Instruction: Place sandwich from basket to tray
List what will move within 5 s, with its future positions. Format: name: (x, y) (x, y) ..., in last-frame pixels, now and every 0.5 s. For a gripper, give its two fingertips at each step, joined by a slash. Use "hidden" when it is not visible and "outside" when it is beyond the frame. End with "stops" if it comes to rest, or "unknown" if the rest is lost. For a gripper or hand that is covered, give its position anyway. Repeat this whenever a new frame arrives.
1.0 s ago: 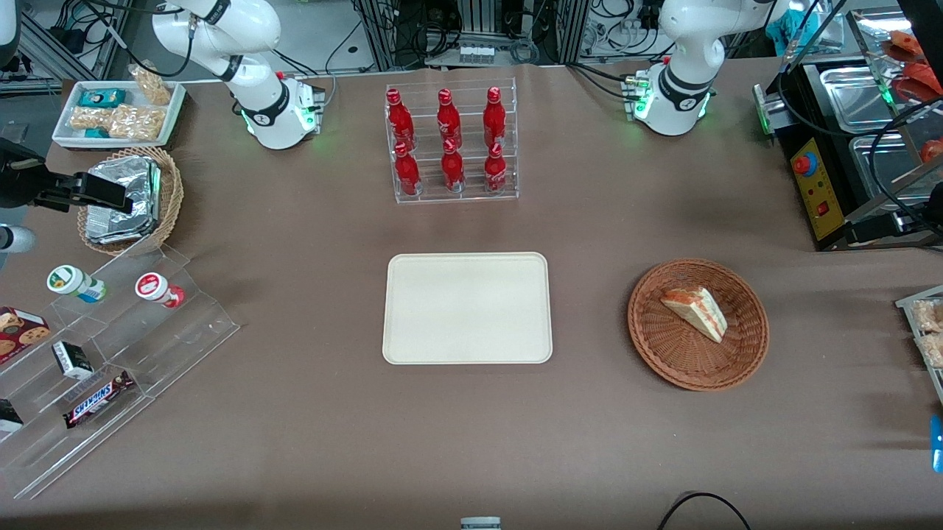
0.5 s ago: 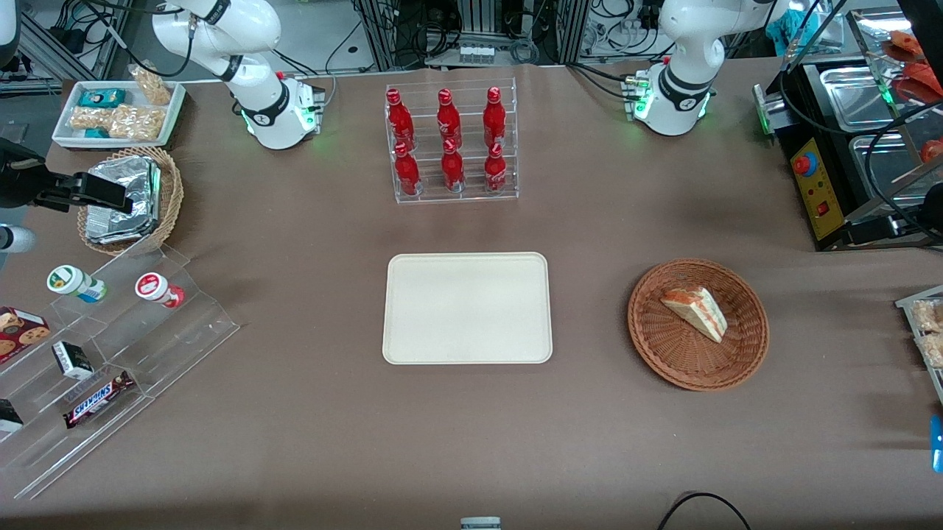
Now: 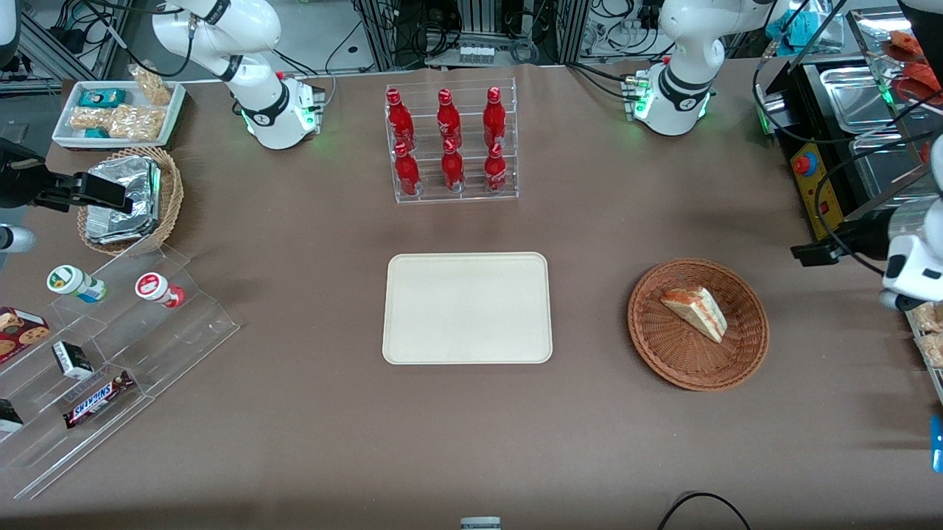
triangular sandwich: (697, 311) (697, 311) (697, 311) (697, 311) (697, 311) (697, 311) (685, 313) (604, 307) (495, 299) (468, 298) (463, 297)
gripper: (796, 251)/(840, 228) (759, 273)/(794, 245) (723, 294)/(751, 264) (711, 316)/(732, 283) (697, 322)/(715, 288) (683, 314)/(694, 291) (680, 307)/(684, 301) (586, 279)/(592, 275) (489, 273)/(497, 271) (456, 280)/(474, 276) (446, 289)/(486, 280)

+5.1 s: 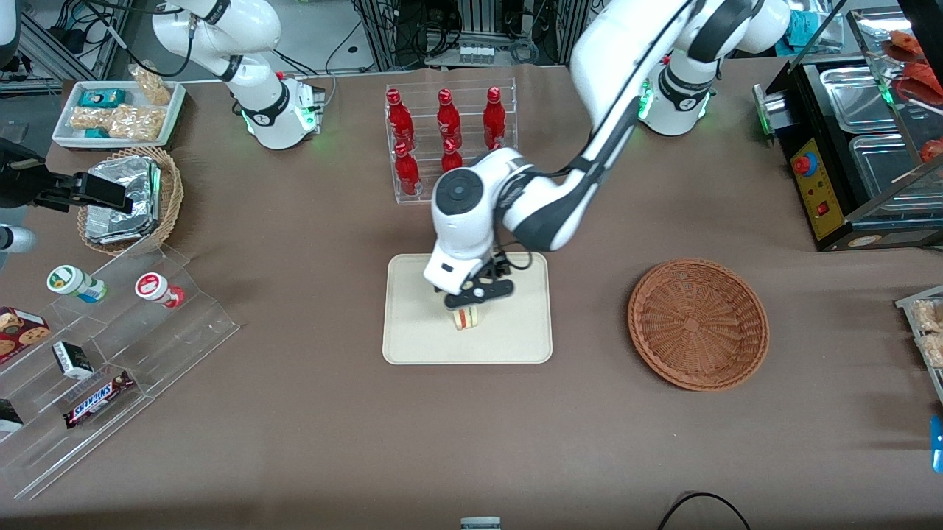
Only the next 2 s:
gripper: (453, 293)/(494, 282) (569, 282)/(618, 267) (702, 240)/(760, 227) (792, 181)/(856, 174) (784, 165)/(848, 159)

